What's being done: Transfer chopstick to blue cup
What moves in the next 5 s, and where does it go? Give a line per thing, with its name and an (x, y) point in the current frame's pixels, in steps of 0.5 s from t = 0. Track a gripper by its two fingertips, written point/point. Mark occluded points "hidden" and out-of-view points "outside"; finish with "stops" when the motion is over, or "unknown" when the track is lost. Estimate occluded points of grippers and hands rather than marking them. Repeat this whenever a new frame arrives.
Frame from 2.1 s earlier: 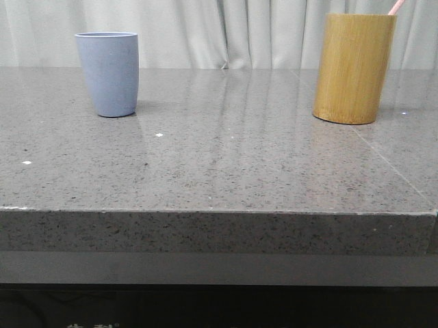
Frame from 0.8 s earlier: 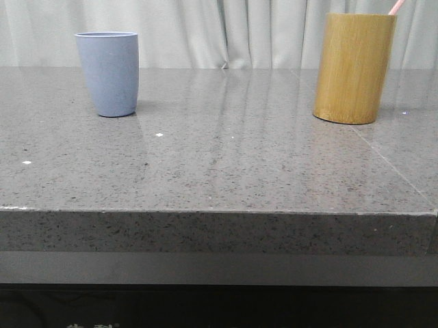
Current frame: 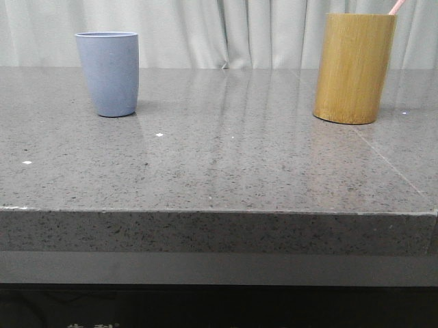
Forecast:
blue cup: (109, 73) (109, 73) (109, 73) (109, 73) (109, 71) (109, 70) (165, 47) (207, 47) (229, 61) (238, 69) (237, 72)
black gripper: outside outside outside outside outside (81, 51)/(93, 48) (137, 26)/(149, 24) (180, 26)/(191, 24) (202, 42)/(214, 39) outside outside

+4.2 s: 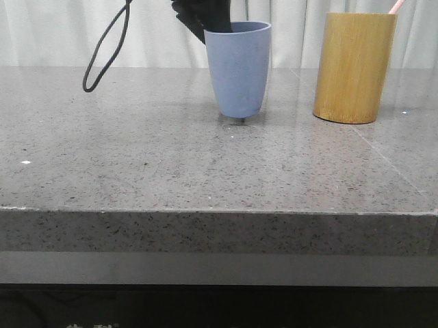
blue cup: (238, 67) (238, 70) (237, 74) stops
pink chopstick: (388, 20) (388, 20) (388, 20) (388, 20) (388, 20) (388, 20) (388, 20) (387, 19) hidden hidden (242, 7)

